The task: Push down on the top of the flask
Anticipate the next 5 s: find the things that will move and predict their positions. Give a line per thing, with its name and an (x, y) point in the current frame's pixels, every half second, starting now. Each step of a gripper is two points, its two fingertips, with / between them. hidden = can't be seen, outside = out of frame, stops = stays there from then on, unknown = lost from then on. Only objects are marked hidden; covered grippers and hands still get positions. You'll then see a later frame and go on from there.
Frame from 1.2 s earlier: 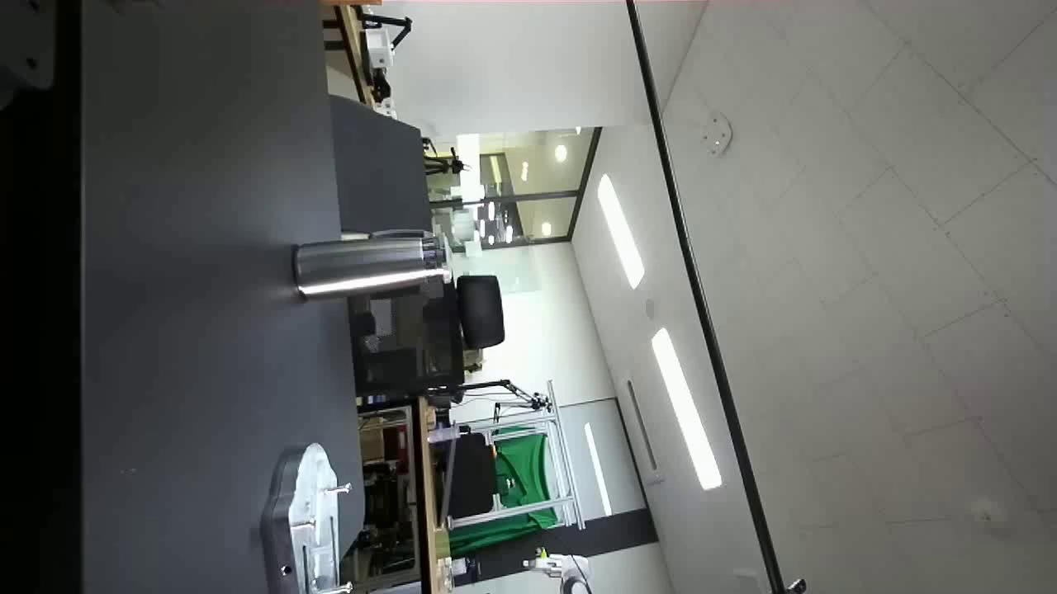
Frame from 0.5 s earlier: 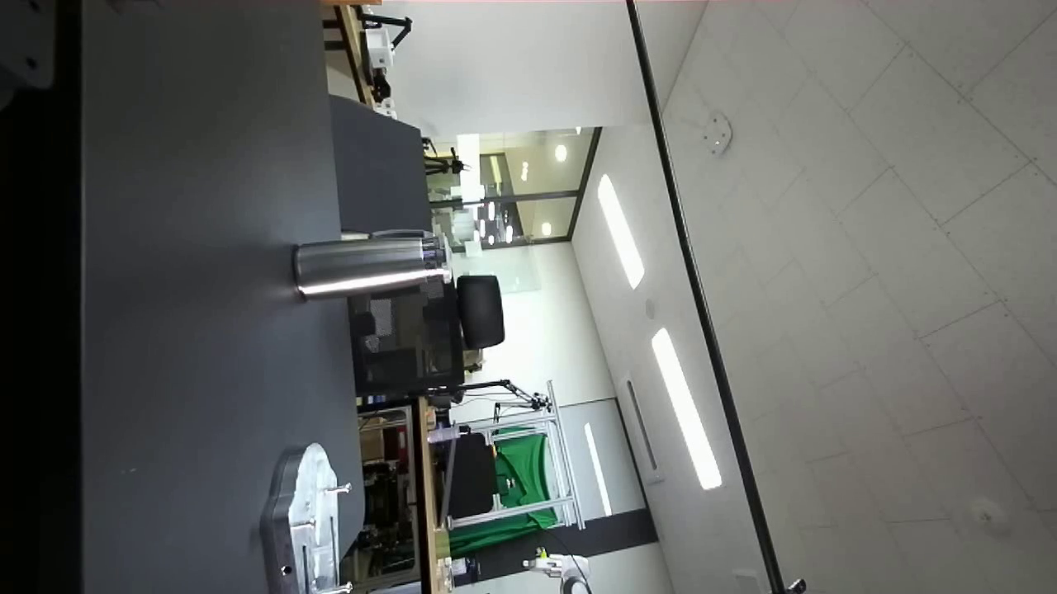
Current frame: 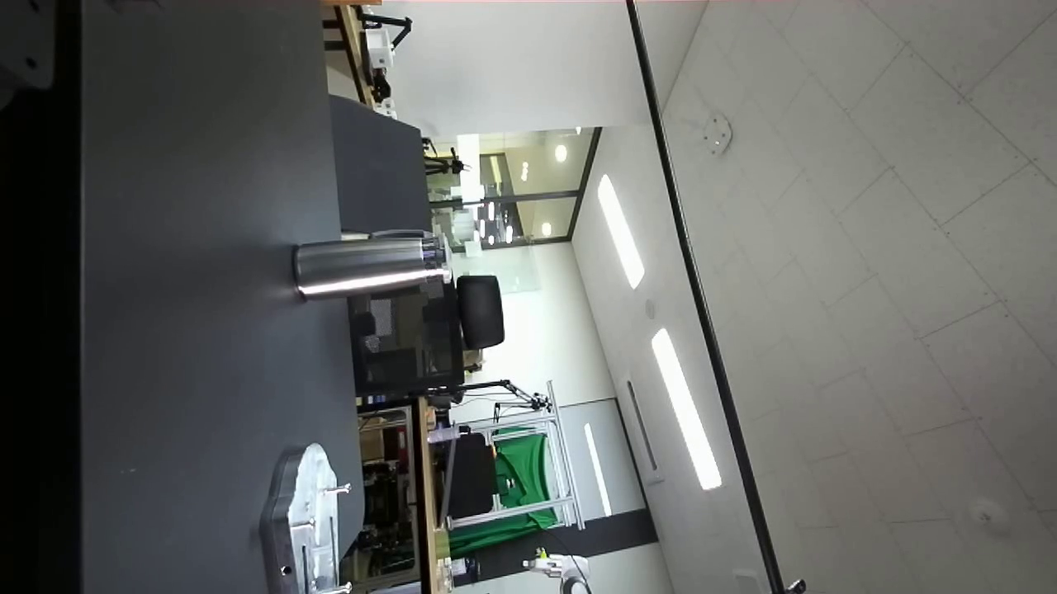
black two-finger gripper: outside (497, 38)/(504, 79) (518, 106)/(522, 131) (540, 179)/(541, 187) (545, 199)/(545, 204) (544, 207)/(544, 212) (543, 214)/(543, 219) (517, 226)/(518, 232) (491, 238)/(492, 244) (473, 246)/(474, 252) (461, 252)/(461, 257)

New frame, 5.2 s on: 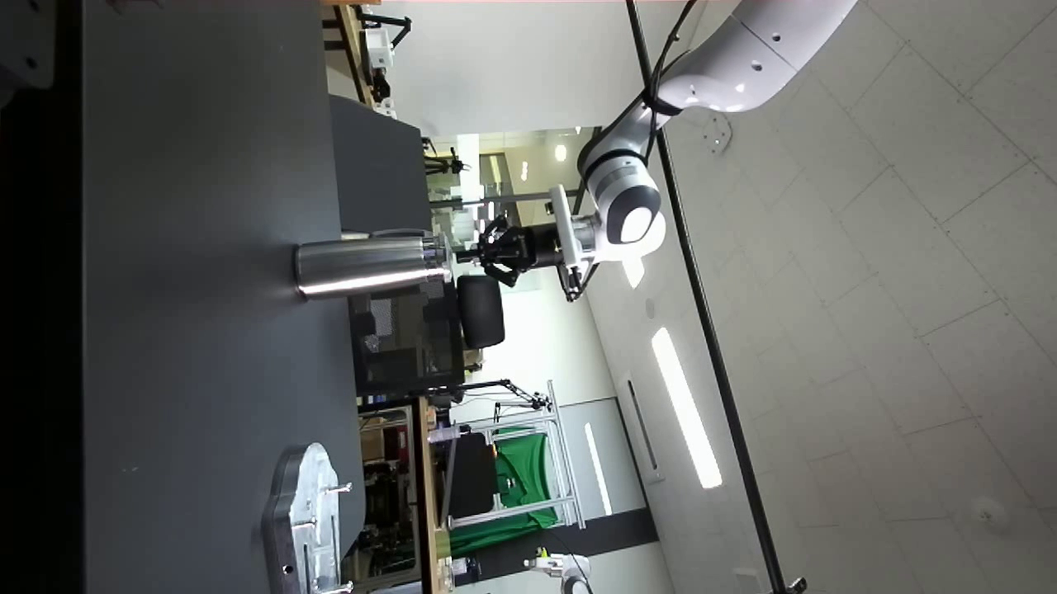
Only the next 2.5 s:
black two-finger gripper: (456, 254)/(456, 259) (451, 253)/(451, 259) (461, 252)/(461, 258) (471, 251)/(472, 258) (485, 240)/(487, 251) (508, 199)/(513, 227)

